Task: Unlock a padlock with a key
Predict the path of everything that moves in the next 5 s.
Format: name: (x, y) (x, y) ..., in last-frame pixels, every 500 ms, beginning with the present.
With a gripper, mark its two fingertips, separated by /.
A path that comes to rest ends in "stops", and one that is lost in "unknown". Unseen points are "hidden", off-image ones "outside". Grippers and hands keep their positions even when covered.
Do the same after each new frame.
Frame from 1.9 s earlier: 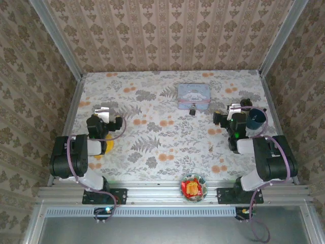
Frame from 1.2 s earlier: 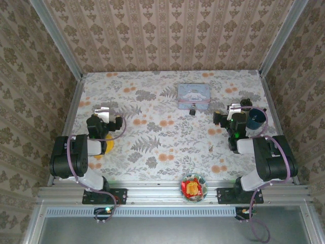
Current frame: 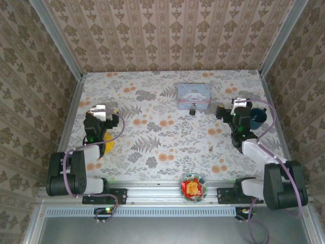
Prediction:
robot's left gripper: (96, 110)/(114, 110) (102, 110)/(121, 110) (106, 115)/(124, 114) (105, 118)/(123, 115) stops
robot's right gripper: (223, 105)/(241, 108) (219, 120)/(238, 124) (216, 137)/(231, 141) (213, 142)/(225, 145) (208, 141)/(218, 144) (207, 146)/(216, 149) (205, 147)/(213, 150) (204, 147)/(211, 148) (202, 144)/(208, 146) (204, 144)/(210, 145) (209, 146)/(210, 146)

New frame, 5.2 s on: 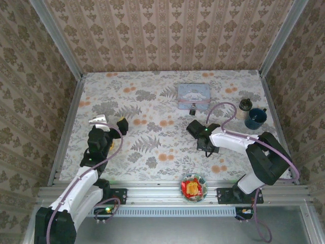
robot's left gripper: (106, 120)/(122, 117) (106, 120)/(122, 117) (106, 120)/(122, 117) (106, 121)/(123, 117) (108, 119)/(124, 116) (116, 118)/(131, 118) (126, 119)/(139, 124) (133, 120)/(146, 130) (138, 121)/(149, 132) (143, 122)/(151, 135) (152, 123)/(154, 135)
robot's right gripper: (209, 146)/(210, 146) (209, 146)/(211, 146) (209, 146)/(212, 147) (209, 145)/(210, 145) (196, 133)/(196, 133) (185, 125)/(185, 125) (182, 123)/(182, 123) (179, 122)/(179, 122) (172, 122)/(173, 122) (163, 122)/(164, 121) (161, 128)/(161, 127)

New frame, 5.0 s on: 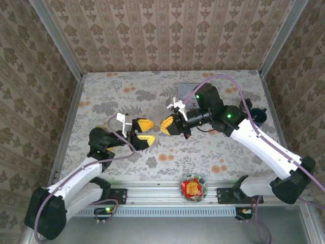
small metal key: (159, 128) (157, 128) (156, 127) (156, 126) (157, 125) hidden hidden hidden hidden (159, 138) (163, 137)
robot's left gripper: (154, 125)/(155, 136) (160, 132)/(159, 142) (162, 132)/(162, 138) (162, 134)/(162, 134) (159, 127)/(159, 127) (160, 131)/(160, 131) (157, 138)/(157, 138) (157, 141)/(157, 141) (158, 142)/(158, 142) (158, 142)/(158, 142) (158, 133)/(159, 145)
robot's right gripper: (161, 128)/(161, 127) (159, 126)/(159, 126) (158, 126)/(157, 126) (158, 126)/(158, 126) (163, 125)/(164, 117) (181, 122)/(189, 113) (171, 133)/(175, 128) (162, 137)/(164, 133) (160, 137)/(161, 133) (160, 137)/(160, 137) (164, 137)/(164, 136)

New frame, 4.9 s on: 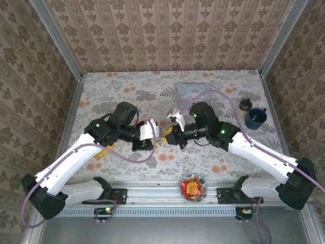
small metal key: (160, 139) (167, 129) (166, 119) (166, 117) (167, 117) (167, 119) (166, 126) (165, 135) (164, 134) stops
robot's left gripper: (158, 139)/(158, 144) (150, 118)/(156, 127) (157, 111)/(159, 114) (162, 112)/(163, 114) (164, 113)/(164, 114) (164, 115)/(164, 115) (163, 126)/(163, 126) (163, 133)/(163, 133) (163, 132)/(163, 132) (162, 129)/(162, 129) (162, 129)/(162, 129)
robot's right gripper: (161, 137)/(161, 136) (171, 127)/(171, 126) (171, 116)/(171, 116) (171, 114)/(171, 113) (170, 114)/(170, 114) (170, 114)/(170, 114) (171, 126)/(173, 121) (167, 132)/(168, 127) (163, 135)/(164, 131) stops

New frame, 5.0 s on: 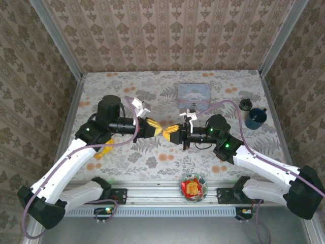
light blue tin box: (194, 97) (194, 97) (194, 97) (194, 97) (194, 97) (194, 97) (190, 98) (179, 106) (173, 111) (168, 116) (164, 119)
small black padlock: (192, 111) (192, 111) (192, 111) (192, 111) (192, 111) (192, 111) (190, 112) (182, 118) (177, 124) (171, 129) (167, 133)
robot's left gripper: (161, 129)/(161, 129) (155, 116)/(161, 128) (149, 106)/(163, 110) (163, 94)/(177, 94) (172, 94)/(184, 92) (175, 95)/(186, 93) (178, 97)/(185, 95) (163, 109)/(170, 107) (150, 129)/(157, 127) (149, 127)/(156, 124) (149, 126)/(158, 123)
robot's right gripper: (163, 132)/(163, 132) (166, 128)/(166, 128) (206, 108)/(206, 108) (216, 97)/(216, 97) (217, 93)/(218, 93) (219, 92)/(219, 92) (210, 100)/(211, 100) (195, 109)/(195, 109) (183, 125)/(183, 125) (183, 117)/(183, 117) (186, 111)/(186, 111)

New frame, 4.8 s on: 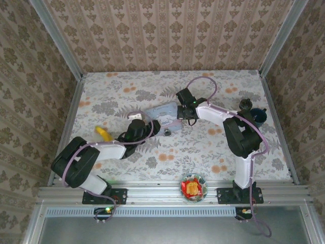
robot's left gripper: (150, 126)/(159, 122) (148, 127)/(157, 125) (163, 137)/(173, 137) (161, 132)/(172, 130) (162, 131)/(172, 130) (161, 129)/(171, 129) (162, 128)/(171, 128) (165, 127)/(169, 127) (164, 131)/(169, 131) (163, 141)/(174, 141) (166, 137)/(176, 138)
robot's right gripper: (184, 113)/(184, 113) (190, 114)/(190, 114) (197, 117)/(198, 117) (202, 119)/(202, 120) (203, 120)/(203, 120) (203, 121)/(203, 121) (203, 122)/(203, 122) (203, 123)/(203, 123) (203, 124)/(204, 124) (204, 127)/(204, 127) (204, 127)/(204, 127)

